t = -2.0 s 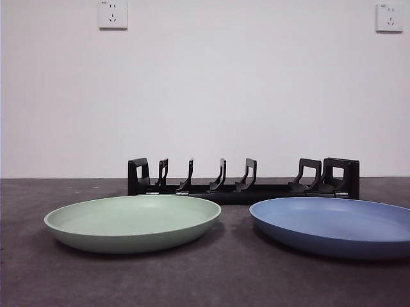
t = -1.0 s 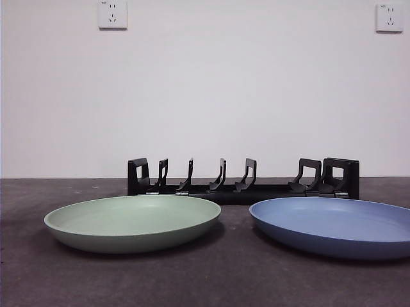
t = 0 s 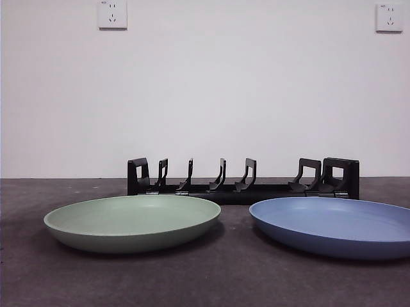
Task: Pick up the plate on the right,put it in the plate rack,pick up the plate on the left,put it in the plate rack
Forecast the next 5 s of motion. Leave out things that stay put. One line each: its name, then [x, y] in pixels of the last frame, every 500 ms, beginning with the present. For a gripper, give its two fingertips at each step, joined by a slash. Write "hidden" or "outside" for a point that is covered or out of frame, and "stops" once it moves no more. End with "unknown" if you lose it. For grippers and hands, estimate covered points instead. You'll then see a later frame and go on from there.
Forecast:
blue plate: [344, 228] [344, 228] [344, 228] [344, 228] [343, 228] [336, 221] [323, 166] [303, 68] [288, 41] [281, 27] [283, 25]
left gripper: outside outside outside outside outside outside outside outside [216, 20]/[224, 0] [215, 31]/[225, 0] [220, 29]/[225, 8]
right gripper: outside [394, 58]/[409, 65] [378, 153]/[409, 160] [378, 201]/[409, 208] [391, 218]/[409, 223] [400, 213]/[405, 215] [387, 155]/[393, 157] [370, 62]/[375, 64] [359, 35]/[364, 38] [354, 22]/[358, 25] [355, 22]/[359, 25]

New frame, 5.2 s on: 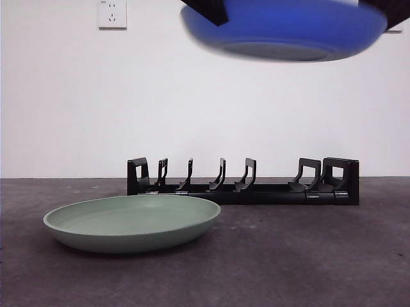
blue plate: [284, 25] [280, 27] [261, 30] [222, 17] [202, 43] [193, 94] [183, 131] [181, 144] [183, 146] stops
left gripper: [223, 24]/[224, 13] [230, 27]/[229, 20] [231, 25]/[229, 18] outside outside [203, 67]/[200, 64] [197, 105]/[194, 102] [194, 124]/[192, 121] [195, 111]/[184, 116] outside outside
right gripper: [356, 22]/[360, 26] [350, 25]/[356, 42] [334, 16]/[343, 53] outside outside outside outside outside outside outside outside

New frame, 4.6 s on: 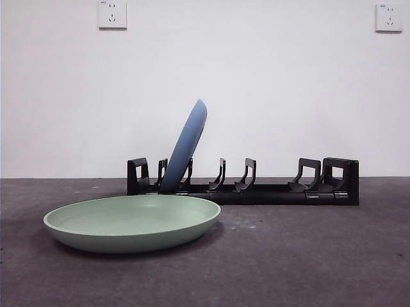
green plate: [133, 223] [133, 223] [133, 223] [133, 223] [133, 223] [130, 226] [166, 114] [185, 40] [192, 16] [198, 15] [223, 14]
left gripper: outside outside outside outside outside outside [81, 8]/[93, 0] [112, 29]/[122, 0] [137, 35]/[141, 15] [147, 28]/[147, 20] outside
right gripper: outside outside [197, 180]/[235, 192] [196, 202]/[230, 209] [202, 211]/[217, 213] [205, 215]/[210, 214] [240, 108]/[245, 109] [263, 40]/[268, 43] [274, 23]/[278, 26] [276, 20]/[283, 29] outside

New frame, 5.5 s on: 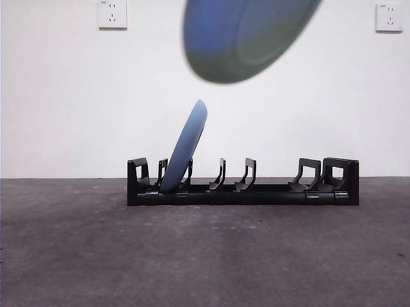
green plate: [255, 12] [253, 48] [248, 107] [243, 137] [245, 146] stops
left gripper: outside [266, 59]/[260, 58] [264, 92]/[259, 90] [259, 127]/[254, 125] [258, 140]/[247, 139] [254, 107]/[237, 109] outside outside outside outside outside

